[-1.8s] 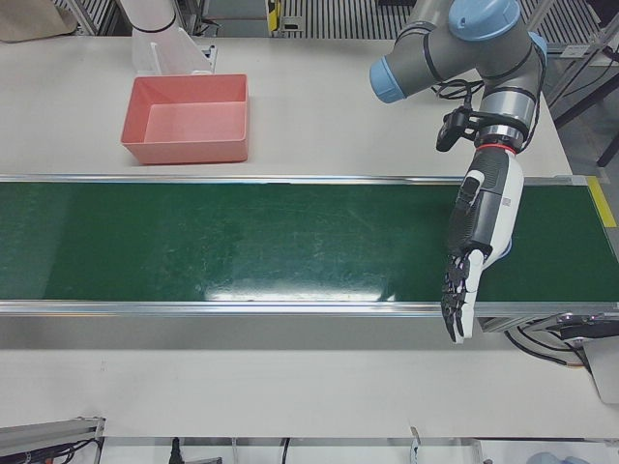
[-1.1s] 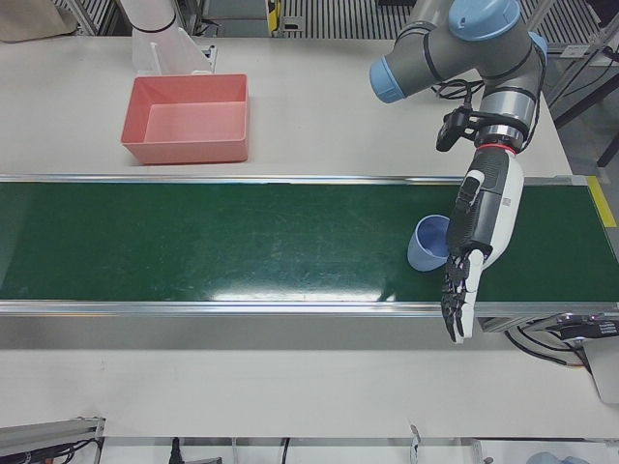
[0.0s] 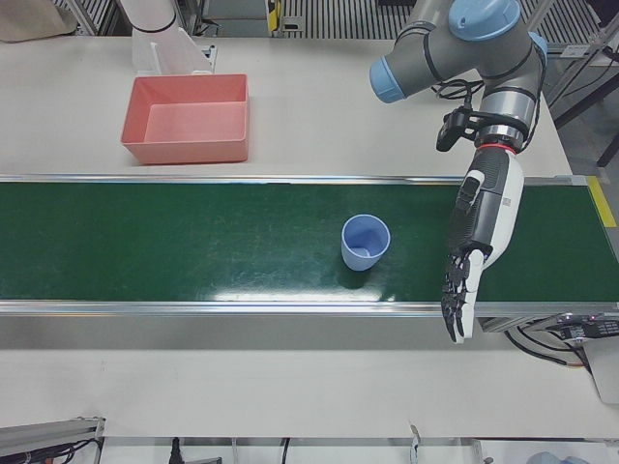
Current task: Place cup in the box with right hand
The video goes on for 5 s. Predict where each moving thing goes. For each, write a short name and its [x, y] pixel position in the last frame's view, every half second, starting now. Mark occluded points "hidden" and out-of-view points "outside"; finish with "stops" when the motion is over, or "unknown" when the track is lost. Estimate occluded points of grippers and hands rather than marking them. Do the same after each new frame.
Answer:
blue plastic cup: [365, 242] [331, 242] [298, 242] [266, 242] [233, 242] [200, 241] [168, 241] [135, 241] [101, 241] [67, 241] [36, 240]

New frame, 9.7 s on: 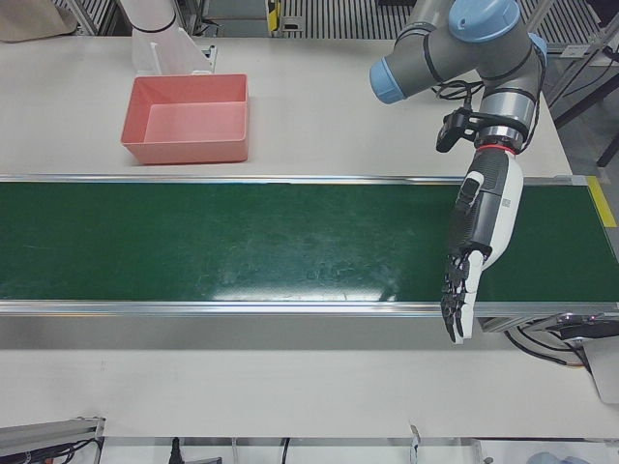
blue plastic cup: hidden hidden hidden hidden hidden hidden hidden hidden [119, 77] [151, 85] [184, 92]

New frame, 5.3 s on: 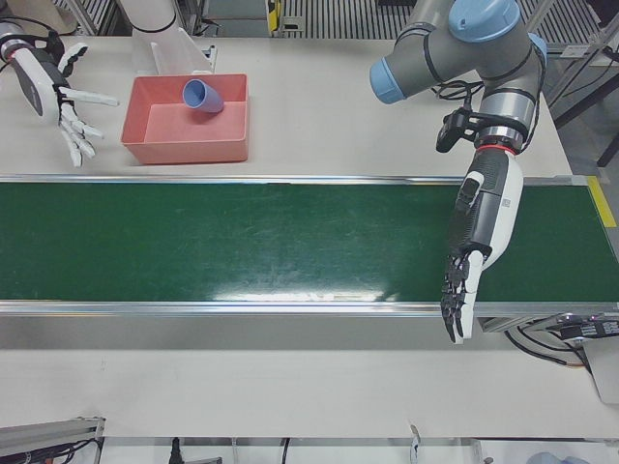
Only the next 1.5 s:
blue plastic cup: [202, 97] [213, 108] [223, 119] [232, 129]

